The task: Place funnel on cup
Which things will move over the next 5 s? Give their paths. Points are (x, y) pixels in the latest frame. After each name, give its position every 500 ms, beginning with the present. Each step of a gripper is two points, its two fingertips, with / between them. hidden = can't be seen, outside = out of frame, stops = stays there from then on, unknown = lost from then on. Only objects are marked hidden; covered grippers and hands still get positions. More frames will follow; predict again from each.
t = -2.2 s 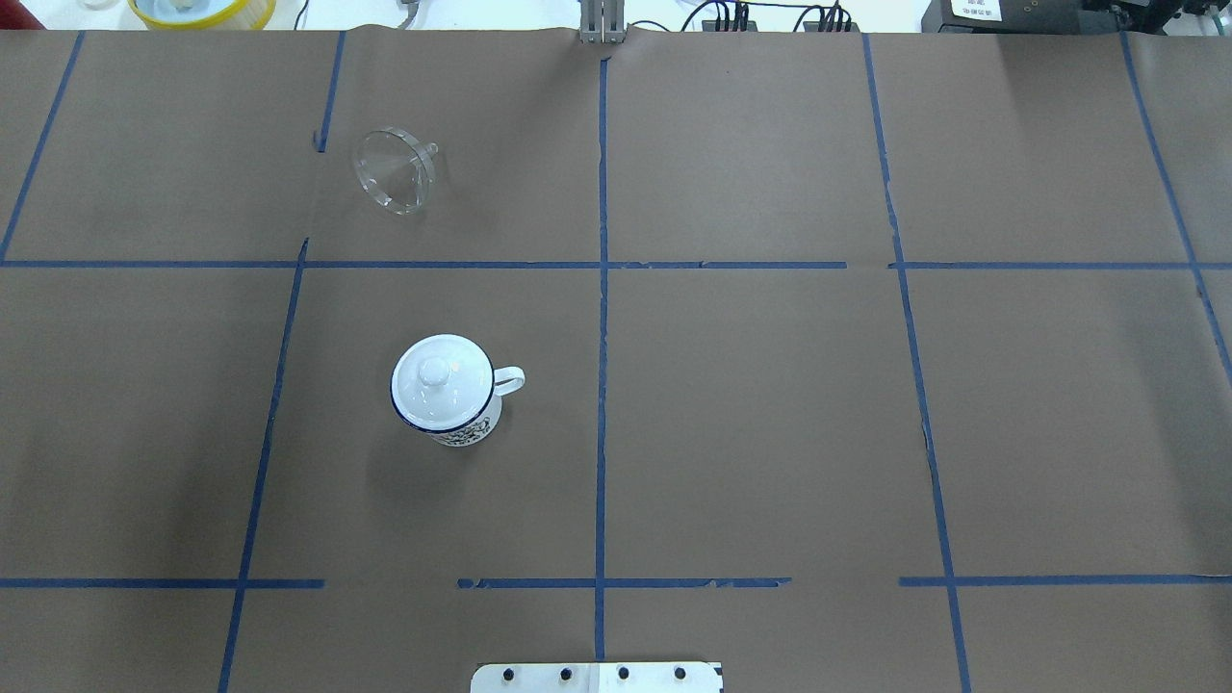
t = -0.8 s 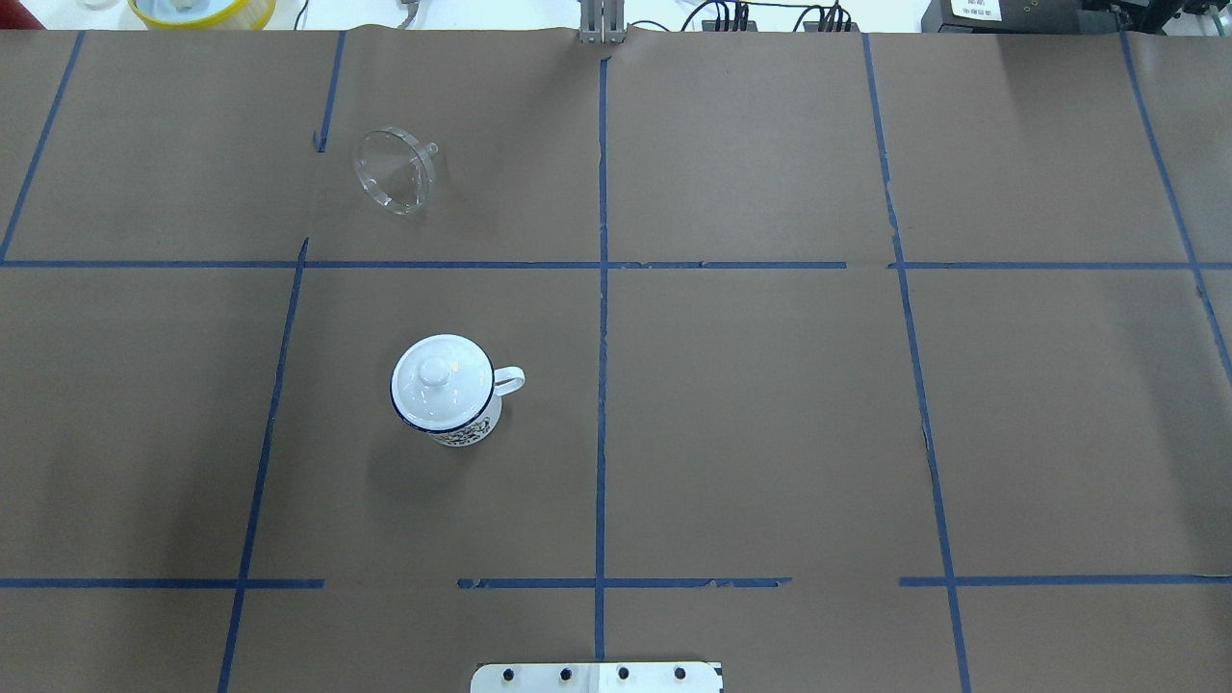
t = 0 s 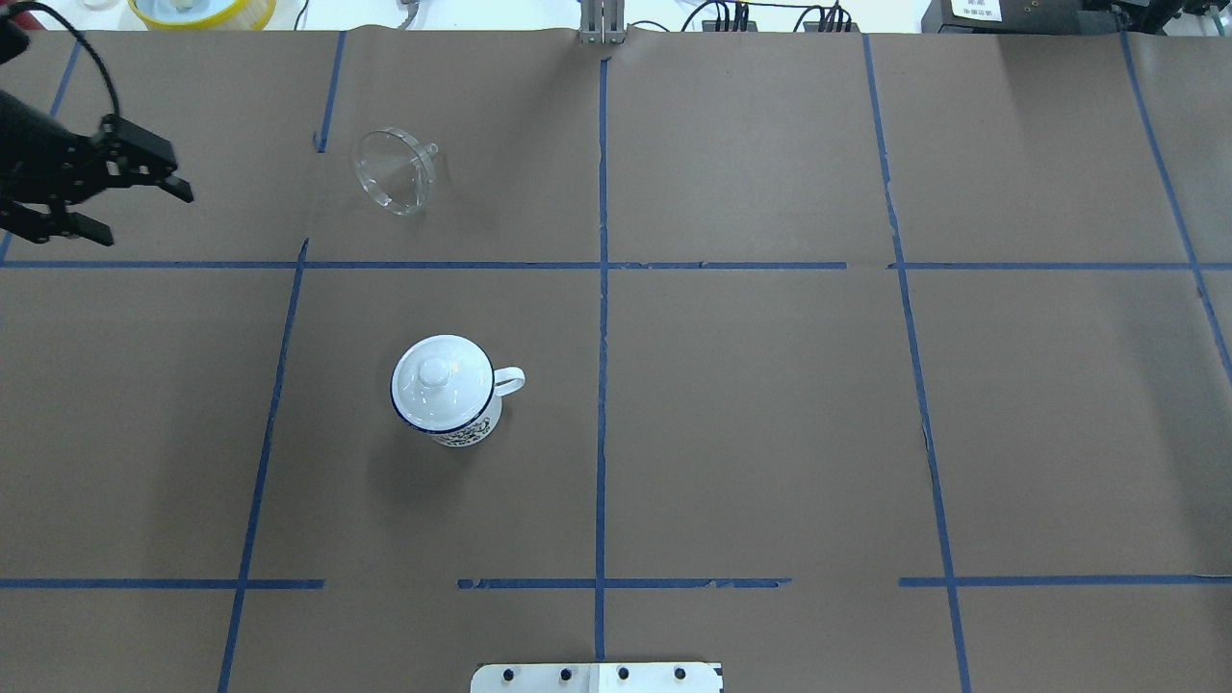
white round lid: (441, 381) (441, 381) (441, 381) (441, 382) (441, 382) (441, 383) (397, 370) (336, 352) (292, 349) (311, 387) (314, 395)
robot's left gripper: (110, 236)/(185, 198) (303, 292)/(381, 248) (373, 362)/(448, 320) (394, 382)/(463, 345) (411, 382)/(455, 359) (420, 379)/(448, 364) (392, 337)/(420, 320) (305, 301)/(335, 283) (267, 348)/(292, 331) (292, 390)/(316, 374) (283, 401)/(327, 372)

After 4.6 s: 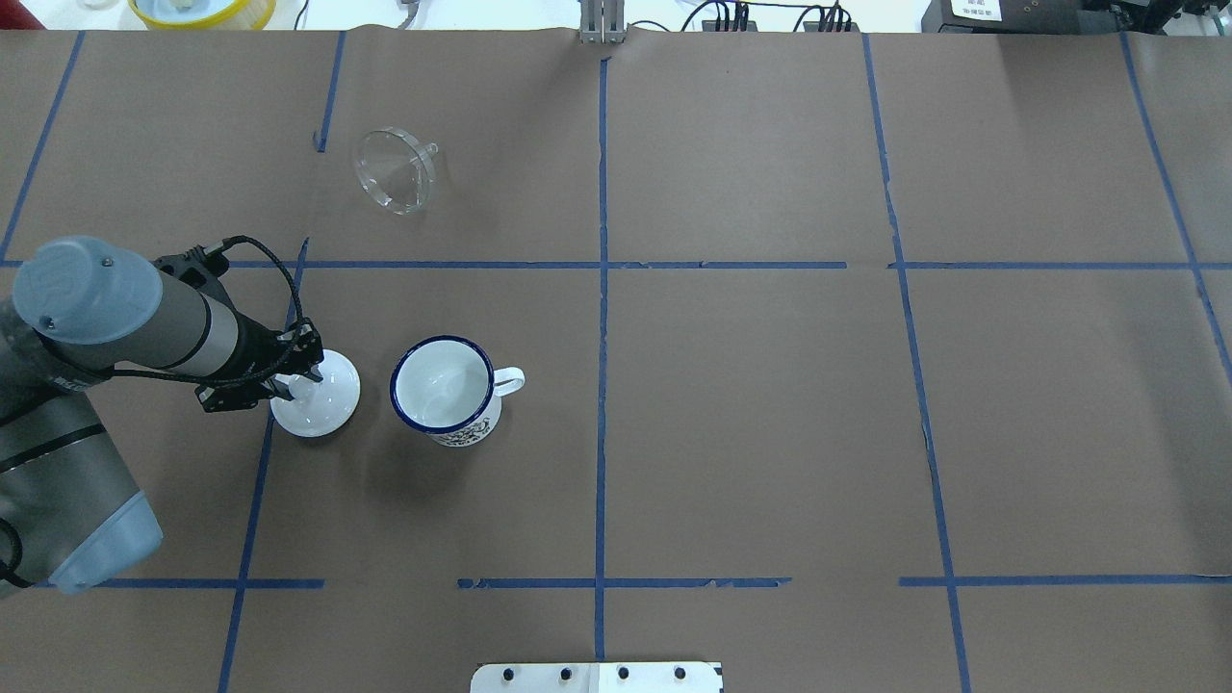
robot's left gripper: (292, 393)/(317, 377) (275, 397)/(330, 361) (212, 285)/(279, 242) (229, 197)/(289, 150) (280, 153)/(310, 84) (330, 114)/(338, 36) (373, 145)/(376, 72) (361, 163)/(366, 97) (367, 165)/(373, 101) (388, 156)/(393, 95) (401, 146)/(404, 113)

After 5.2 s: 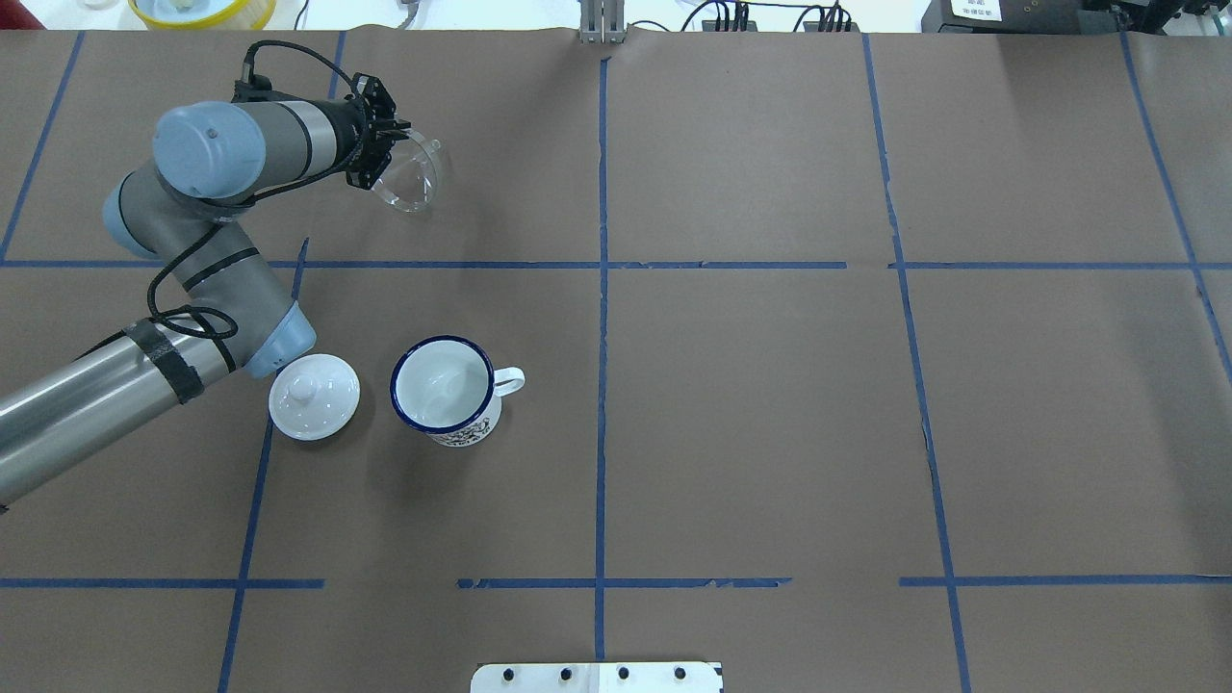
clear glass funnel: (404, 169) (411, 159) (410, 150) (385, 208) (396, 317) (429, 364) (444, 382) stops
robot's left gripper: (403, 138)/(405, 122) (415, 109)/(415, 106) (419, 112)/(420, 108) (400, 180)/(403, 176) (428, 272)/(431, 269) (459, 326)/(462, 323) (481, 361)/(484, 359) (481, 361)/(483, 359) (474, 363)/(477, 360) (472, 359)/(475, 356) (471, 346)/(474, 344)

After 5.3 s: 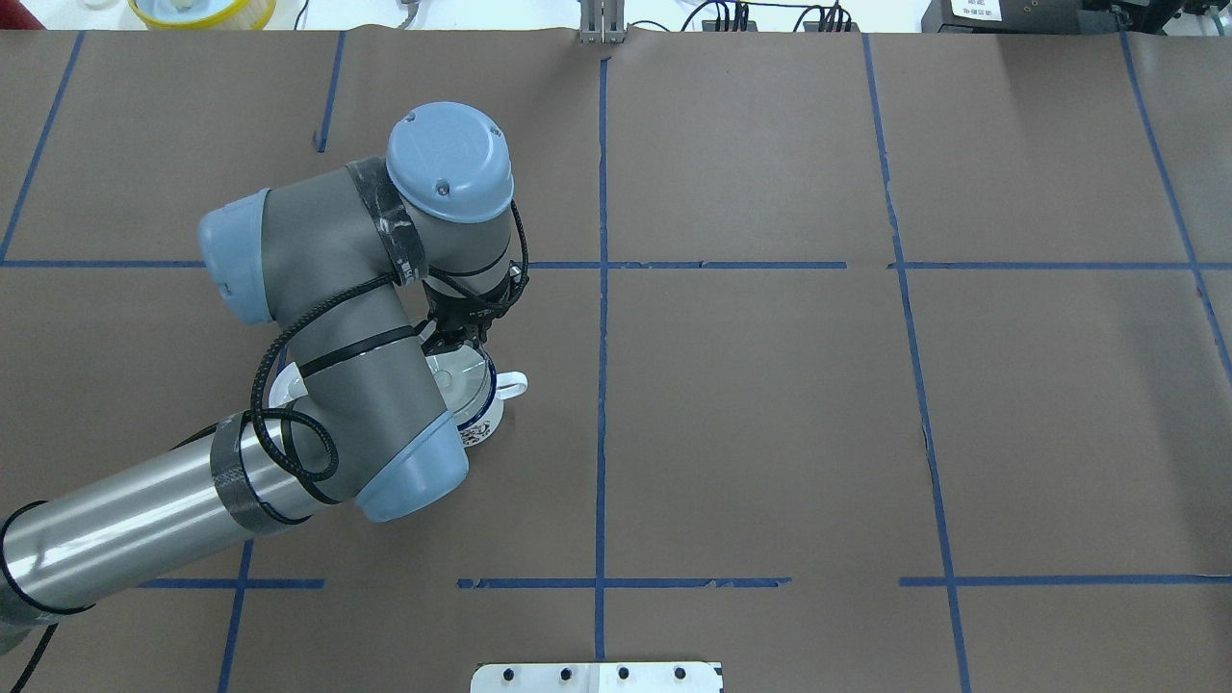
robot's left gripper: (474, 341)/(477, 339) (465, 346)/(484, 332) (415, 336)/(485, 295) (287, 253)/(371, 224) (49, 208)/(139, 197) outside outside outside outside outside outside

